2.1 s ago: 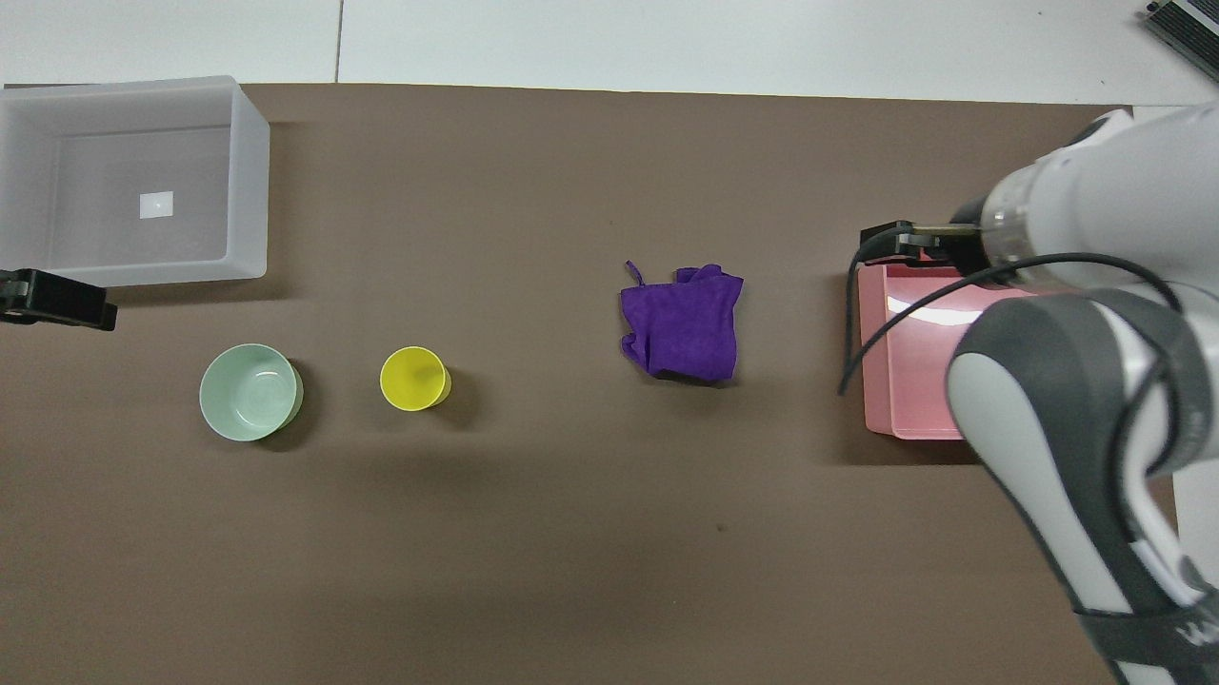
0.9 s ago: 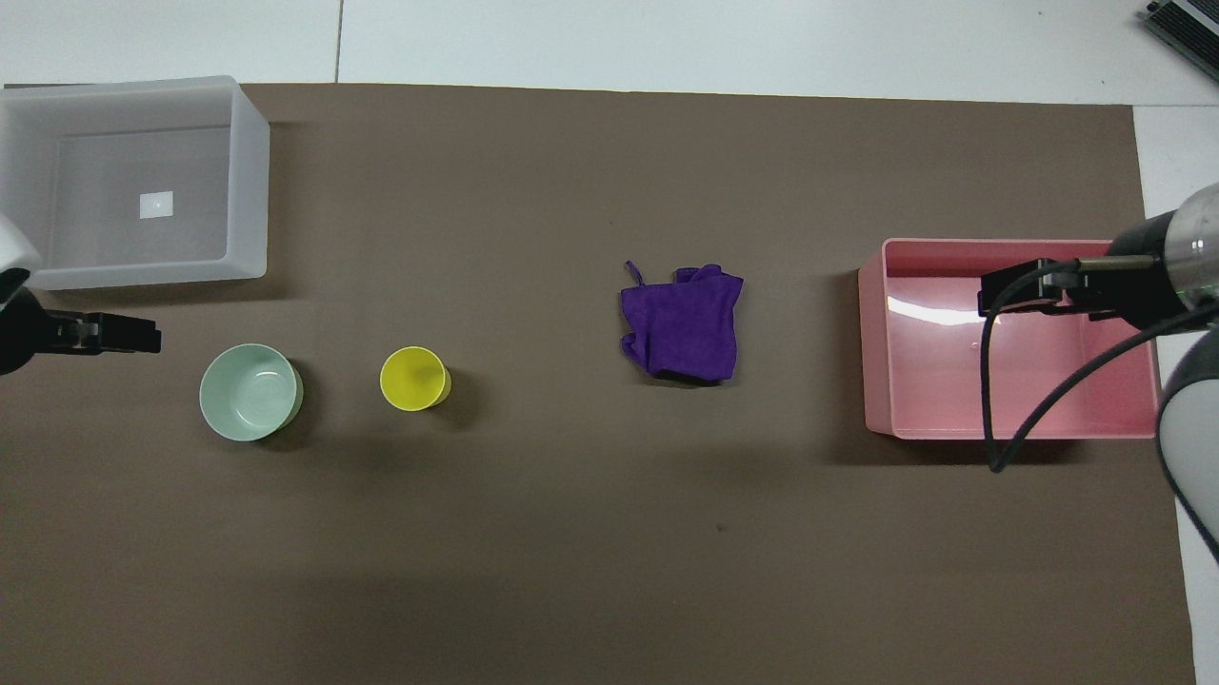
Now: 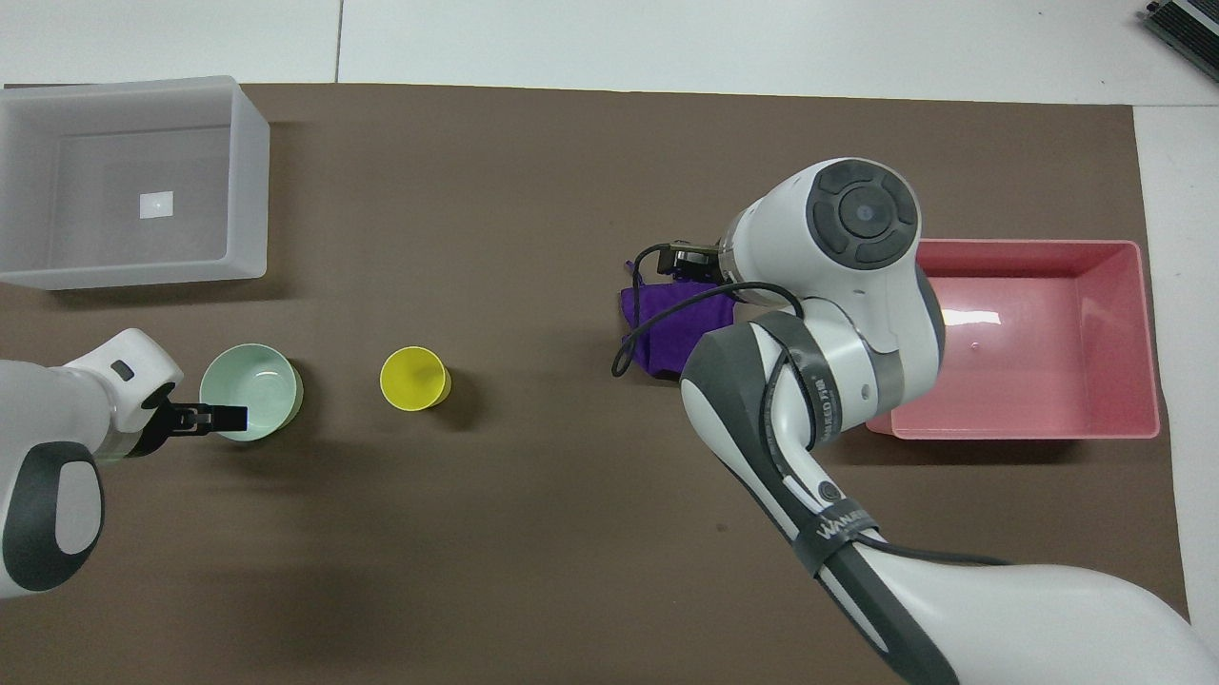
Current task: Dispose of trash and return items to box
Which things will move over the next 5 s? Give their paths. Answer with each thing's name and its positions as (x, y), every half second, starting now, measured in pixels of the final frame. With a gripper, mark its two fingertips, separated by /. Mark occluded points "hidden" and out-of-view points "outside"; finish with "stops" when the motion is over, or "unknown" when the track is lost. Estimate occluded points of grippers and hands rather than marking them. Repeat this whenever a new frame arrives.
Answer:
pale green bowl: (251, 392) (251, 392) (255, 417) (187, 358) (120, 264) (108, 205) (139, 187) (169, 187) (177, 195) stops
purple cloth: (682, 323) (682, 323) (683, 323) (697, 316) (802, 295) (956, 297) (1009, 311) (1007, 323) (979, 333) (966, 339) (966, 339)
left gripper: (246, 411)/(246, 426) (249, 424)/(249, 439) (220, 416)/(220, 430) (134, 351)/(134, 366) (63, 261)/(62, 275) (54, 204)/(52, 217) (91, 188)/(89, 200) (126, 190)/(125, 202) (191, 223)/(190, 237) (303, 276)/(303, 293) (377, 326)/(377, 342)
right gripper: (661, 255)/(661, 272) (648, 294)/(648, 315) (656, 320)/(656, 332) (666, 311)/(666, 322) (776, 282)/(776, 295) (953, 285)/(953, 298) (1010, 302)/(1010, 315) (1004, 320)/(1004, 332) (980, 305)/(980, 321) (996, 288)/(996, 309) (1040, 303)/(1038, 328)

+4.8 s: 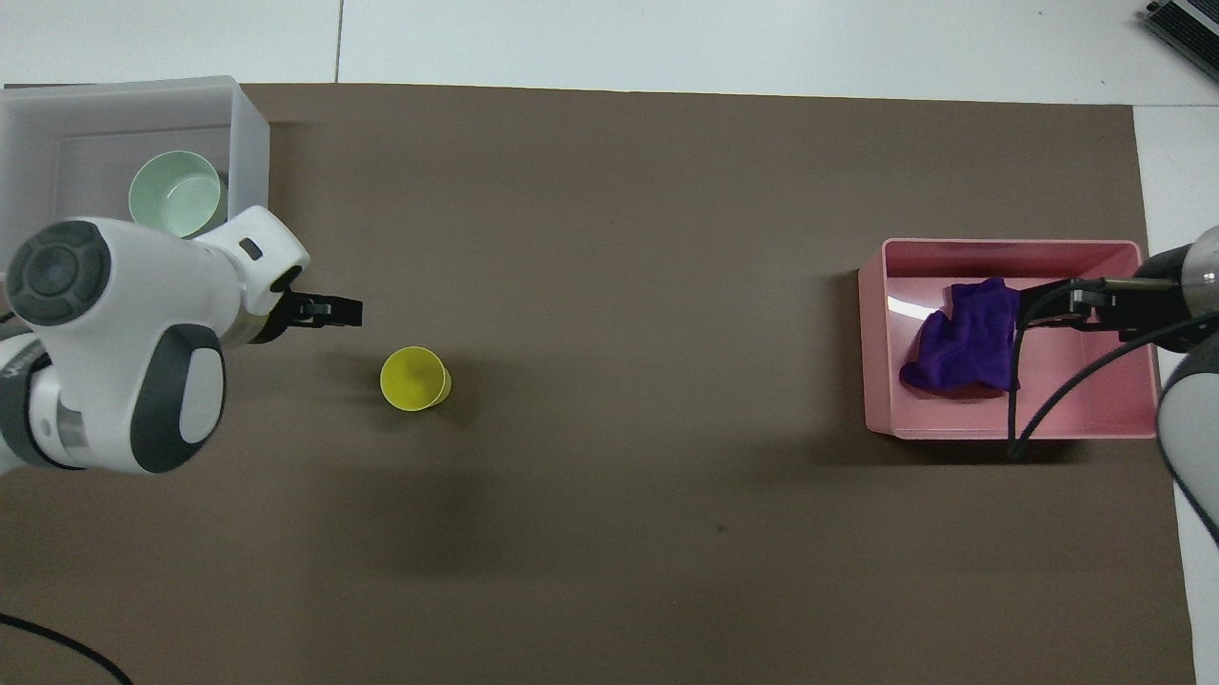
yellow cup: (415, 379) (415, 379) (383, 339) (296, 258) (179, 184) (146, 174) (175, 194) stops
left gripper: (360, 304)/(360, 322) (398, 352)/(398, 366) (380, 332)/(380, 346) (283, 248)/(284, 262) (153, 171)/(154, 187) (118, 159)/(120, 176) (153, 183)/(155, 198) (162, 186)/(161, 201) (153, 202)/(150, 218) (132, 231)/(128, 248) (139, 281)/(134, 299)
right gripper: (1019, 297)/(1019, 320) (1065, 311)/(1061, 338) (1083, 320)/(1078, 348) (1080, 322)/(1075, 350) (1080, 322)/(1074, 350) (1076, 325)/(1072, 354) (1076, 327)/(1072, 356) (1078, 323)/(1073, 351) (1081, 319)/(1075, 347) (1082, 318)/(1076, 346) (1094, 329)/(1089, 359)

